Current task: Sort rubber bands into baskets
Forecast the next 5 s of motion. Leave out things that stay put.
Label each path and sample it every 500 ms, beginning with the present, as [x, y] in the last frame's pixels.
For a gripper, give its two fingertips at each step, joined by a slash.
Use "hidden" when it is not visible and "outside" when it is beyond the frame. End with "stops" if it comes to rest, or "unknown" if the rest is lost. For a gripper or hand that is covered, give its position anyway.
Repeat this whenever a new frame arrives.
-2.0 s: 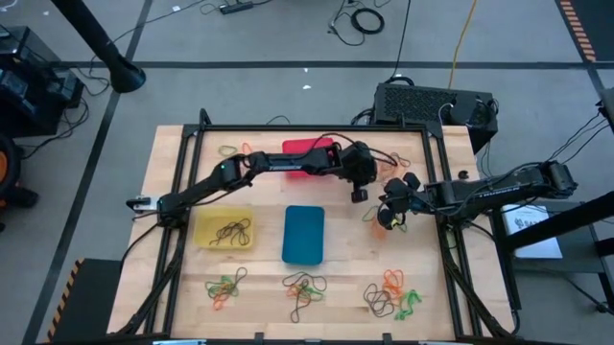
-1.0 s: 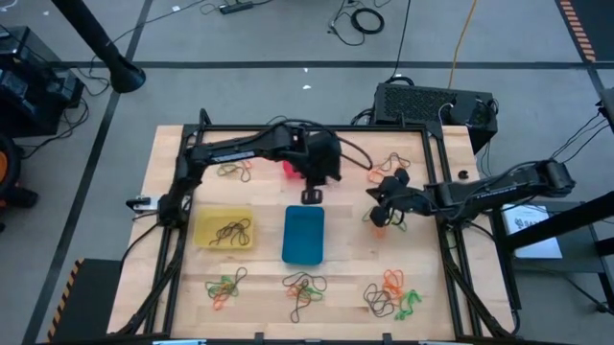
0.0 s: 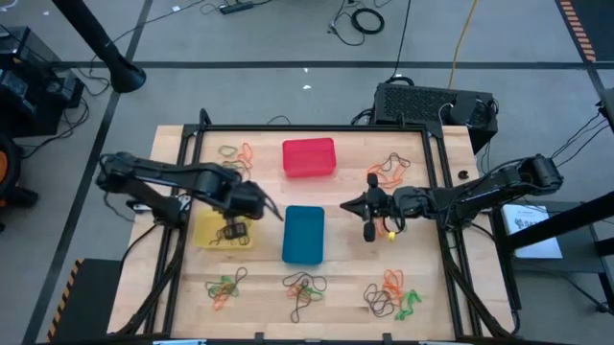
black rubber band: [381, 304] [381, 304] [381, 304] [381, 304] [381, 304] [381, 304] [381, 304] [382, 305] [383, 307] [371, 312] [373, 314]
robot's left gripper: [234, 208]/[234, 208] [222, 217]/[222, 217] [229, 223]/[230, 229] [284, 245]/[283, 253] [327, 278]/[325, 286] [368, 294]/[364, 301] [371, 297]/[367, 303] [369, 298]/[366, 304] [375, 309]/[375, 309] [365, 299]/[365, 299] [366, 295]/[366, 295]
robot's right gripper: [340, 206]/[340, 206] [341, 209]/[341, 209] [342, 222]/[342, 222] [342, 227]/[342, 227] [358, 262]/[358, 262] [381, 288]/[381, 288] stops

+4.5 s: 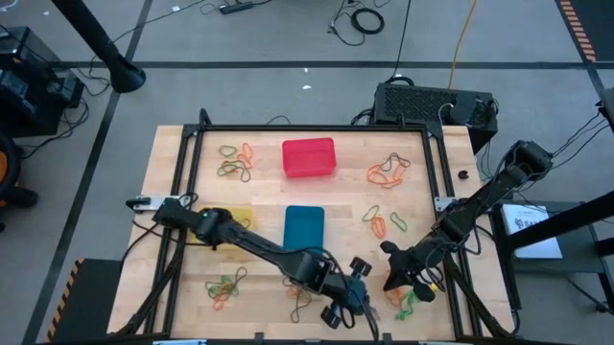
black rubber band: hidden hidden hidden [372, 311] [350, 303] [328, 295] [311, 288] hidden hidden [231, 227] hidden
black rubber band: [371, 312] [373, 314] [374, 316] [375, 317] [363, 306] [351, 295] [342, 286] stops
robot's left gripper: [365, 299]/[365, 299] [366, 295]/[366, 295] [384, 303]/[384, 303] [382, 292]/[381, 295] [375, 289]/[375, 289] [349, 274]/[349, 275] [297, 221]/[297, 221] [254, 195]/[254, 195] [222, 206]/[222, 206] [215, 210]/[216, 212] [228, 223]/[230, 228]
robot's right gripper: [384, 290]/[384, 290] [384, 290]/[384, 290] [385, 290]/[385, 290] [385, 290]/[385, 290] [385, 290]/[385, 290] [385, 290]/[385, 290] [383, 288]/[383, 288] [362, 255]/[362, 255] [358, 249]/[358, 249] stops

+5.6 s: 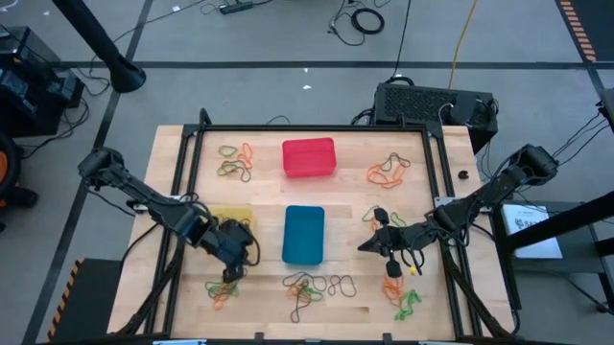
black rubber band: [305, 282] [305, 282] [305, 282] [305, 282] [306, 281] [310, 283] [300, 278] [271, 261] [256, 249] [242, 238] [233, 231]
robot's left gripper: [249, 256]/[250, 264] [281, 285]/[280, 294] [295, 277]/[295, 286] [291, 280]/[291, 288] [292, 279]/[292, 284] [302, 289]/[302, 289] [303, 280]/[303, 280] [262, 238]/[262, 238] [220, 217]/[220, 217] [223, 220]/[224, 221] [228, 217]/[228, 218]
robot's right gripper: [358, 249]/[358, 249] [354, 244]/[354, 244] [352, 238]/[352, 238] stops

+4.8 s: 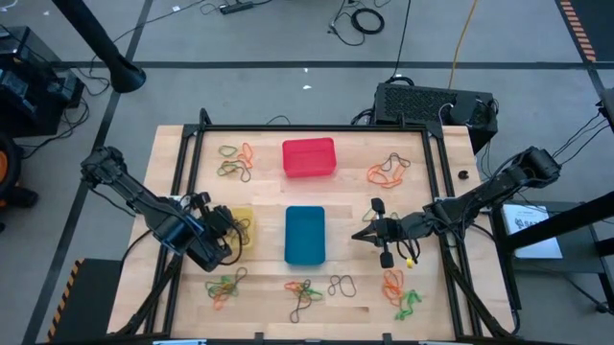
robot's left gripper: [229, 219]/[230, 220] [227, 219]/[228, 223] [236, 205]/[240, 211] [240, 166]/[246, 170] [250, 171]/[255, 174] [249, 176]/[254, 180] [247, 180]/[252, 183] [250, 181]/[250, 182] [241, 176]/[241, 176] [230, 187]/[230, 187] [223, 215]/[223, 215]

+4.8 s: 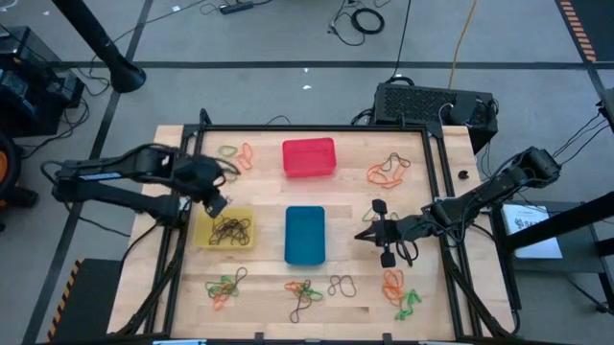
robot's left gripper: [225, 202]/[225, 202] [220, 223]/[220, 223] [217, 224]/[217, 225] [230, 222]/[233, 226] [272, 188]/[275, 194] [324, 193]/[326, 198] [352, 196]/[353, 202] [351, 179]/[351, 186] [347, 171]/[347, 178] [345, 174]/[345, 180] [342, 182]/[342, 188]
robot's right gripper: [355, 237]/[355, 237] [354, 237]/[354, 237] [352, 237]/[352, 237] [352, 237]/[352, 237] [352, 214]/[352, 214] [368, 209]/[368, 209] [393, 173]/[393, 173] [399, 159]/[399, 159] [398, 158]/[399, 157] [397, 158]/[402, 155] [397, 163]/[400, 161]

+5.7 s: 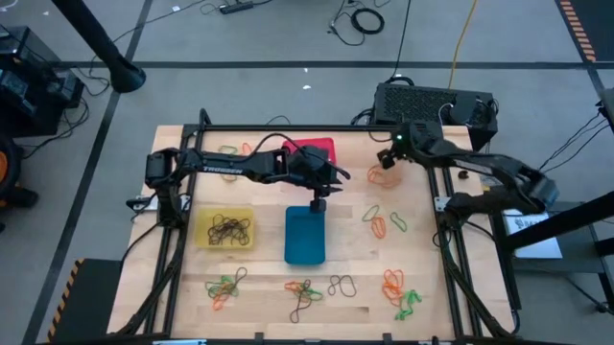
black rubber band: hidden [362, 179] [355, 193] [350, 207] [349, 209] [347, 209] [344, 208] [311, 219] [261, 237] [245, 237] [238, 234]
robot's left gripper: [342, 182]/[342, 189] [347, 175]/[347, 181] [351, 191]/[350, 197] [350, 197]/[349, 203] [350, 197]/[349, 203] [347, 199]/[346, 205] [346, 203]/[346, 203] [323, 197]/[323, 197] [258, 225]/[258, 225] [232, 220]/[232, 220] [222, 218]/[222, 218]
robot's right gripper: [396, 145]/[396, 145] [379, 153]/[379, 153] [360, 194]/[360, 194] [355, 201]/[355, 201] [353, 204]/[353, 204] [351, 202]/[351, 202] [352, 198]/[352, 198] [359, 192]/[359, 192] [364, 208]/[364, 208] [359, 210]/[359, 210] [358, 214]/[358, 214]

